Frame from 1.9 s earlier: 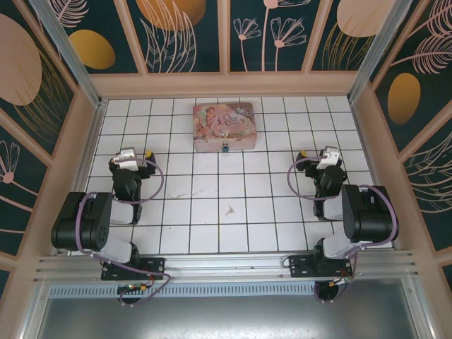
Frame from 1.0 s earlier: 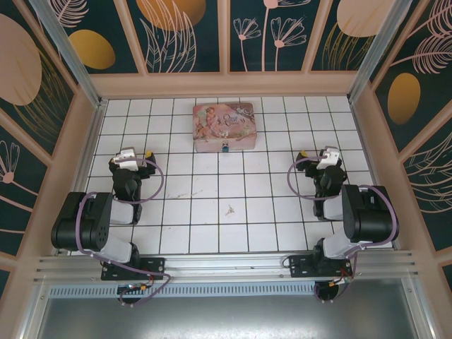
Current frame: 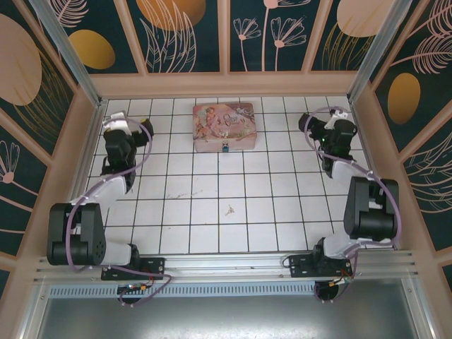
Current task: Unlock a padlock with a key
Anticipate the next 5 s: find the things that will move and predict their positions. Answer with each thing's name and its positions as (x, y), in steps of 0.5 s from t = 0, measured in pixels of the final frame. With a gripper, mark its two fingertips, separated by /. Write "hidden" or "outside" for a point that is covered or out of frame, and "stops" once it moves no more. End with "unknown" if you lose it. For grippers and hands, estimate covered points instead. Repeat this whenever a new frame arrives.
pink storybook tin box: (225, 127) (225, 127) (225, 127) (224, 131) (223, 153) (228, 156) (232, 158) stops
small blue padlock: (225, 148) (225, 148) (225, 148) (225, 152) (223, 176) (228, 179) (232, 181) stops
robot's left gripper: (118, 126)/(142, 118) (161, 113)/(180, 104) (182, 121)/(198, 113) (194, 131)/(206, 124) (192, 153)/(205, 146) (197, 158)/(212, 150) (188, 138)/(206, 131) (174, 141)/(194, 133) (164, 152)/(185, 142) stops
robot's right gripper: (306, 114)/(327, 120) (272, 103)/(283, 110) (250, 114)/(260, 120) (251, 122)/(254, 124) (252, 145)/(255, 146) (253, 148)/(262, 153) (262, 135)/(279, 142) (232, 185)/(245, 186) (218, 201)/(232, 202) (222, 202)/(234, 204) (225, 204)/(234, 206)

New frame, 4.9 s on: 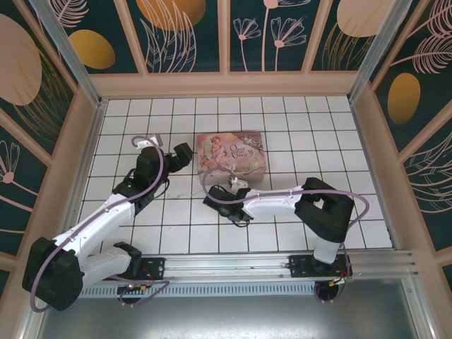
robot's left gripper: (165, 155)/(185, 145) (165, 156)/(185, 146) (165, 157)/(185, 147) (166, 158)/(186, 148) (176, 162)/(194, 154) (187, 165)/(200, 155) (197, 157)/(197, 140) (203, 153)/(197, 134) stops
robot's right gripper: (225, 204)/(234, 206) (226, 205)/(234, 206) (226, 206)/(229, 207) (225, 208)/(225, 208) (230, 207)/(230, 208) (230, 193)/(231, 193) (232, 156)/(232, 156) (220, 143)/(220, 143) (204, 140)/(205, 140) (205, 144)/(205, 144) (208, 145)/(208, 145)

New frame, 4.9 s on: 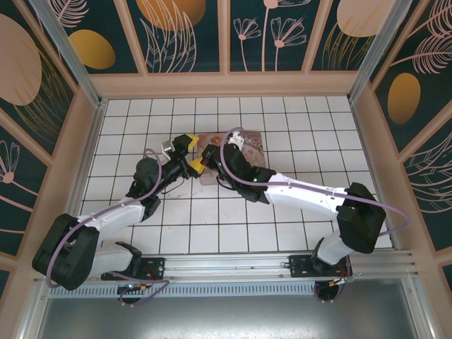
pink storybook tin box: (232, 158) (232, 158) (231, 158) (231, 157) (230, 153) (230, 153) (234, 153) (240, 152) (244, 152) stops
robot's left gripper: (205, 155)/(197, 136) (205, 156)/(199, 137) (178, 149)/(184, 132) (158, 159)/(172, 142) (156, 157)/(169, 140) (152, 153)/(165, 136) (148, 150)/(160, 133) (150, 149)/(162, 132) (151, 140)/(162, 122) stops
robot's right gripper: (207, 145)/(207, 145) (211, 146)/(211, 146) (214, 155)/(223, 159) (181, 174)/(191, 176) (192, 167)/(201, 170) (165, 156)/(175, 158) (178, 151)/(188, 154) (188, 158)/(198, 161) (186, 164)/(196, 166) (185, 166)/(194, 168) (185, 169)/(194, 170)

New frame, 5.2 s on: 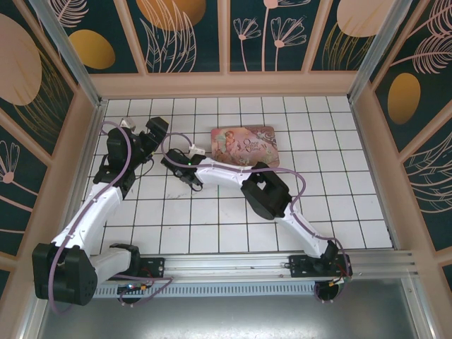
robot's left gripper: (154, 139)/(164, 120) (155, 139)/(165, 121) (156, 142)/(166, 124) (164, 152)/(172, 135) (181, 155)/(180, 137) (195, 156)/(189, 138) (199, 155)/(191, 138) (200, 156)/(193, 138) (200, 155)/(194, 139) (200, 154)/(194, 141) (198, 152)/(195, 144)
robot's right gripper: (187, 170)/(194, 171) (193, 172)/(194, 172) (195, 176)/(196, 176) (194, 162)/(194, 162) (209, 146)/(209, 146) (208, 142)/(208, 142) (201, 143)/(201, 143) (197, 143)/(197, 143) stops

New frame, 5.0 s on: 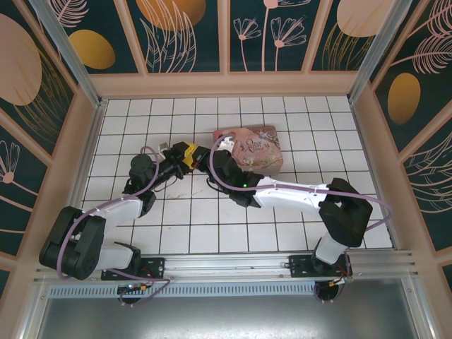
small silver keys on a ring: hidden hidden hidden hidden hidden hidden (197, 145) (203, 143) (209, 143) stops
robot's left gripper: (198, 152)/(195, 144) (198, 151)/(196, 145) (197, 151)/(196, 147) (197, 151)/(195, 147) (196, 150)/(195, 148) (195, 149)/(195, 149) (194, 140)/(194, 139) (199, 132)/(199, 131) (208, 135)/(208, 135) (206, 130)/(206, 130) (206, 131)/(206, 131)
robot's right gripper: (197, 146)/(197, 146) (198, 147)/(198, 147) (199, 149)/(199, 149) (201, 150)/(201, 150) (200, 148)/(200, 149) (200, 148)/(200, 148) (231, 158)/(238, 163) (241, 150)/(246, 153) (228, 145)/(232, 146) (222, 138)/(224, 138) (213, 137)/(215, 137)

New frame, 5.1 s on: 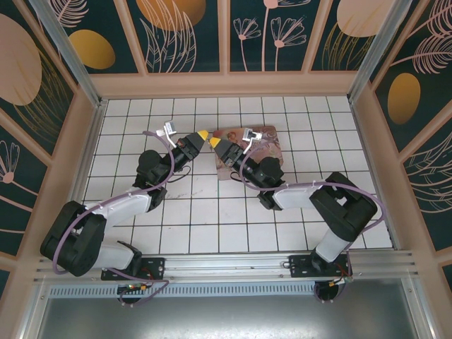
small silver keys on a ring: (209, 139) (209, 139) (209, 139) (210, 140) (216, 144) (221, 148) (244, 147) (269, 145) (277, 142) (276, 141) (266, 143)
robot's left gripper: (206, 131)/(206, 131) (206, 131)/(206, 131) (206, 131)/(206, 131) (206, 132)/(206, 131) (207, 133)/(207, 132) (196, 135)/(202, 129) (195, 157)/(205, 153) (219, 186)/(233, 183) (237, 182)/(253, 183) (237, 181)/(254, 183) (234, 179)/(252, 182)
robot's right gripper: (213, 137)/(215, 137) (211, 137)/(212, 137) (211, 137)/(212, 137) (211, 139)/(211, 139) (213, 141)/(213, 141) (225, 148)/(225, 148) (247, 145)/(247, 145) (273, 144)/(273, 144) (280, 142)/(280, 142) (280, 141)/(280, 142) (269, 144)/(269, 144)

